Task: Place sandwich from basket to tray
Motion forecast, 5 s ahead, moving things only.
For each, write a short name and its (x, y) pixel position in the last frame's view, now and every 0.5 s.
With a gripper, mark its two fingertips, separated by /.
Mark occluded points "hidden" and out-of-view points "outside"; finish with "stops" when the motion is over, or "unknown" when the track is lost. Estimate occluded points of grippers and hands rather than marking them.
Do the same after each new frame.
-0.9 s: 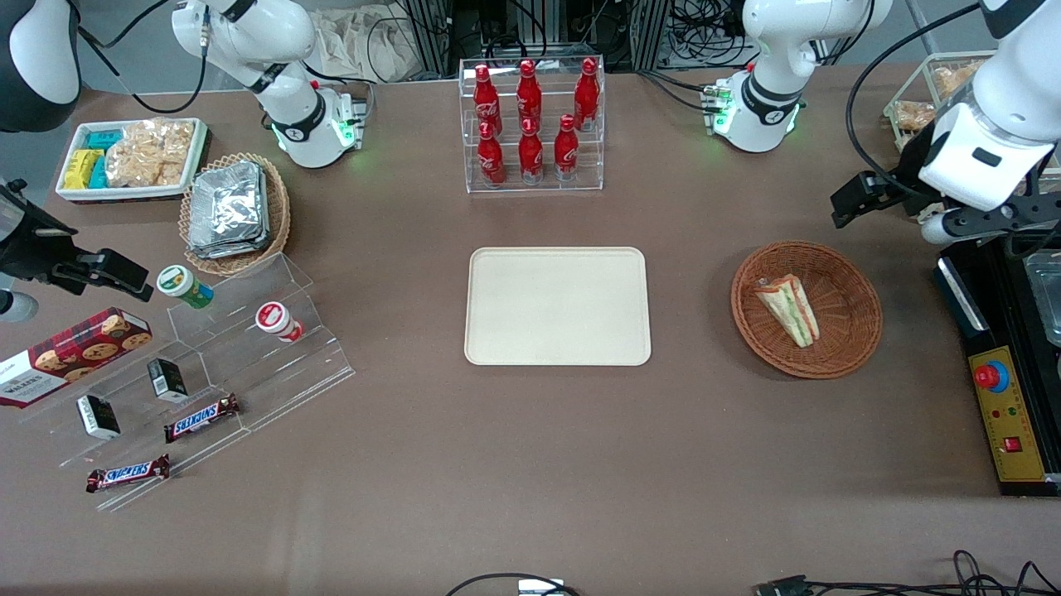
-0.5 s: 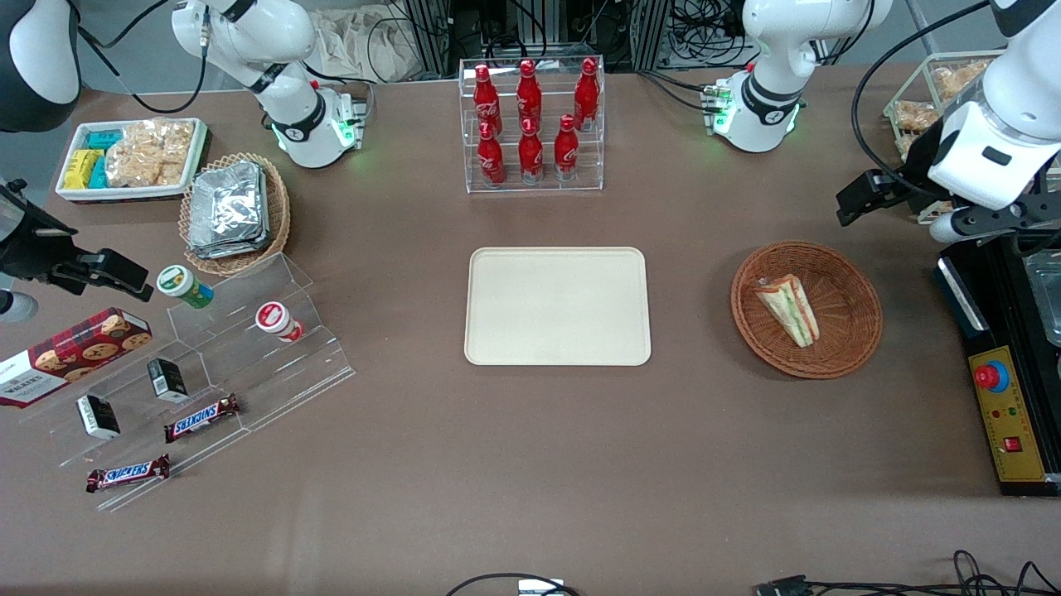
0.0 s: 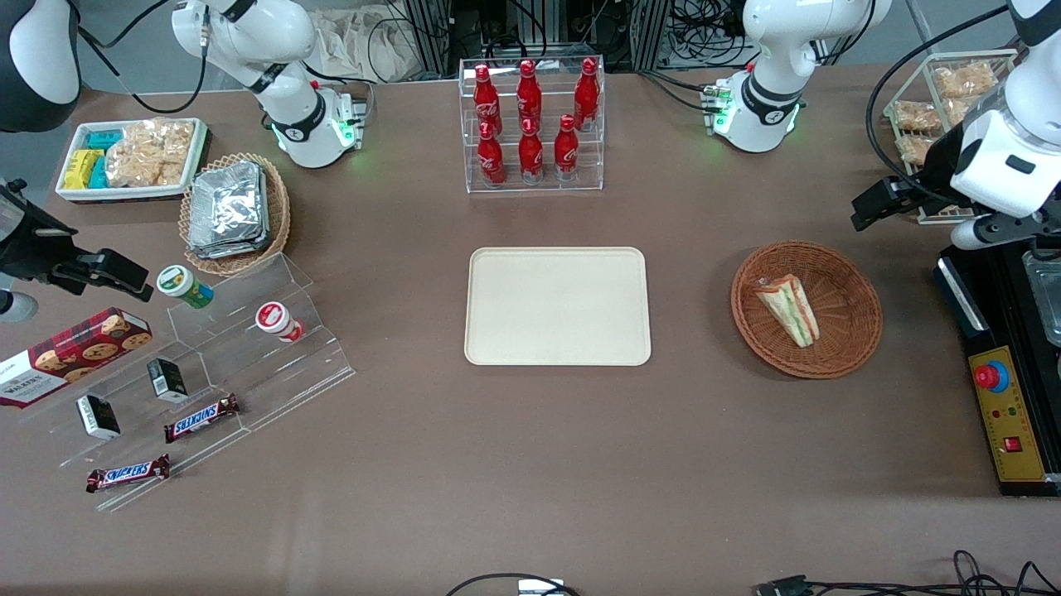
wrapped triangular sandwich: (791, 310) (791, 310) (791, 310) (791, 310) (791, 310) (791, 310) (791, 310) (816, 296) (873, 264) (826, 248) (679, 244)
gripper: (858, 225)/(922, 210) (860, 238)/(921, 222) (829, 276)/(880, 260) (790, 294)/(833, 280) (767, 301)/(806, 288) (766, 302)/(801, 290) (775, 300)/(789, 296) (796, 291)/(804, 289) (868, 243)/(878, 240) (812, 227)/(822, 226) (659, 202)/(670, 202)

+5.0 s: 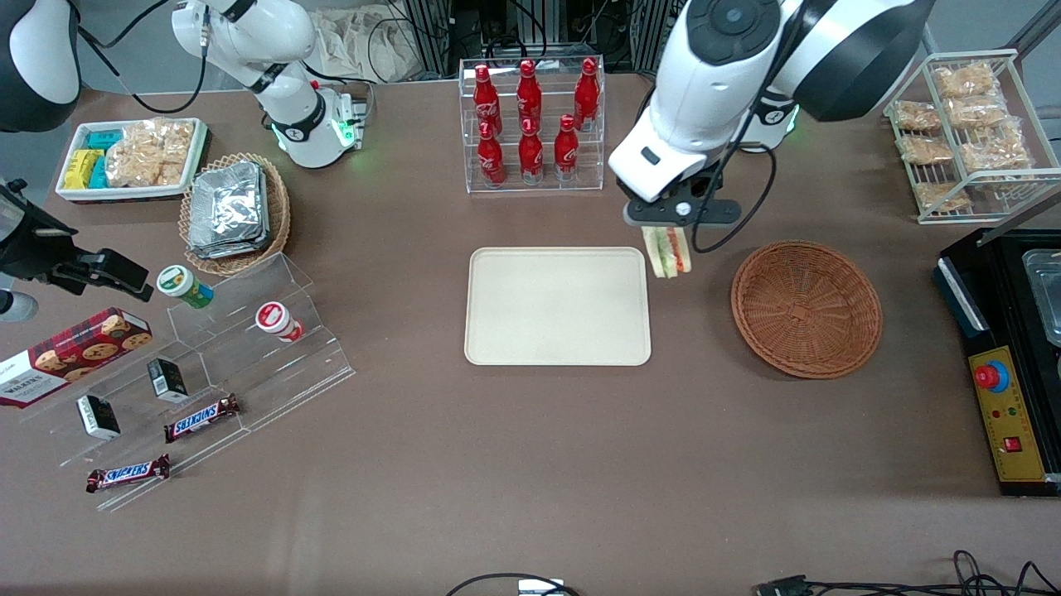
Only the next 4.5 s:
wrapped triangular sandwich: (666, 243) (626, 272) (620, 297) (623, 316) stops
gripper: (655, 204)/(665, 204) (615, 235)/(624, 236) (614, 275)/(622, 277) (618, 298)/(626, 299) (611, 298)/(632, 301) (602, 301)/(646, 306) (642, 282)/(699, 280) (818, 287)/(882, 279) (877, 271)/(942, 258) unknown

